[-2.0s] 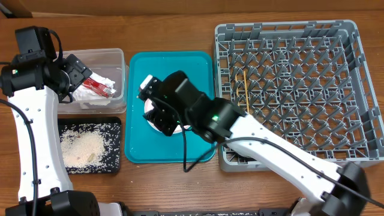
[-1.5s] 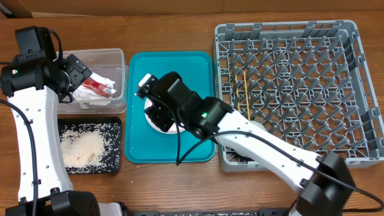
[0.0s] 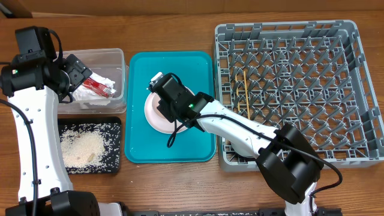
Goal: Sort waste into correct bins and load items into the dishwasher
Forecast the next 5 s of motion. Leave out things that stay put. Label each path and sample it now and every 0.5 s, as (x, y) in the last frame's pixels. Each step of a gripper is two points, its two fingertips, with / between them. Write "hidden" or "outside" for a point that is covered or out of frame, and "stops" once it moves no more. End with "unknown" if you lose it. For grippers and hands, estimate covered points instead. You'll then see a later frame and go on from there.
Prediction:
white cup: hidden hidden (185, 83) (238, 68) (238, 82) (238, 88) (237, 89) (239, 84) (244, 85) (248, 87) (251, 93)
robot's right gripper: (167, 103)/(171, 99) (169, 102)/(170, 102) (182, 85)/(183, 85) (240, 67)/(240, 67) (246, 83)/(246, 83) (244, 86)/(244, 86) (242, 87)/(242, 87) (243, 89)/(243, 90) (247, 95)/(247, 95) (250, 99)/(251, 99) (270, 99)/(272, 100)

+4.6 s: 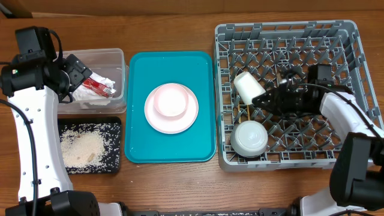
white cup: (249, 88) (252, 94) (254, 98) stops
robot's right gripper: (253, 101)/(254, 102) (272, 98)/(274, 99) (252, 88)/(254, 88) (250, 90)/(252, 90) (256, 95)/(258, 95) (225, 83)/(228, 82) (167, 79)/(174, 74) (154, 100)/(163, 91) (151, 116)/(159, 107) (159, 116)/(163, 112) (163, 119)/(167, 115)

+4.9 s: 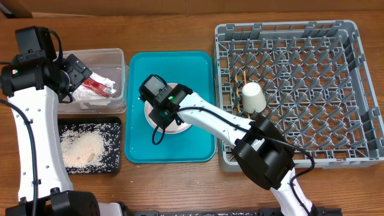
small pink bowl: (171, 101) (171, 101) hidden hidden (231, 38) (230, 50) (236, 48) (237, 52) (236, 53) hidden hidden
robot's right gripper: (162, 118)/(166, 114) (165, 116)/(166, 116) (153, 92)/(153, 92) (224, 20)/(224, 20) (237, 37)/(237, 37) (235, 45)/(235, 45) (246, 45)/(246, 45) (260, 54)/(261, 56) (266, 45)/(269, 47) (196, 73)/(205, 69) (187, 98)/(197, 93)

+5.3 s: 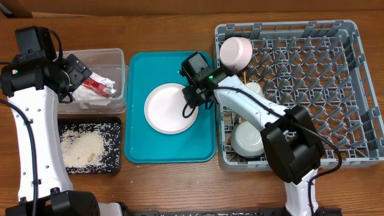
pink plate: (171, 109) (171, 109) (171, 109) (172, 102) (190, 81) (261, 41) (295, 50) (288, 66) (284, 67) (281, 57) (281, 48)
robot's right gripper: (189, 101)/(199, 96) (192, 107)/(201, 102) (194, 106)/(199, 103) (197, 105)/(197, 105) (208, 66)/(208, 66) (283, 38)/(283, 38) (320, 48)/(320, 48) (315, 59)/(315, 59) (293, 62)/(294, 61) (264, 61)/(273, 61) (248, 65)/(279, 63)

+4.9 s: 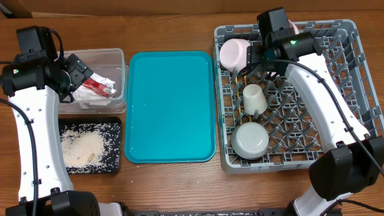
robot's right gripper: (252, 64)/(276, 62) (221, 78)/(250, 75) (208, 93)/(218, 90) (215, 98)/(221, 96) (218, 101)/(224, 100) (219, 98)/(222, 97) (217, 99)/(225, 97) (200, 74)/(229, 69) (200, 74)/(229, 69) (200, 74)/(229, 69) (203, 79)/(232, 73)

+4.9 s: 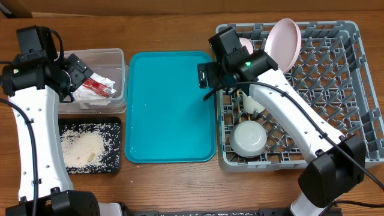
robot's left gripper: (59, 98)/(83, 73) (59, 98)/(83, 73) (59, 98)/(83, 73) (58, 98)/(83, 73) (59, 98)/(83, 73) (59, 98)/(83, 73) (58, 98)/(83, 73) (59, 98)/(83, 73) (59, 97)/(83, 73) (72, 88)/(104, 66) (63, 138)/(99, 116)
robot's right gripper: (203, 79)/(232, 73) (209, 66)/(241, 61) (268, 73)/(305, 69) (290, 115)/(320, 117) (286, 117)/(314, 116) (275, 124)/(306, 120) stops

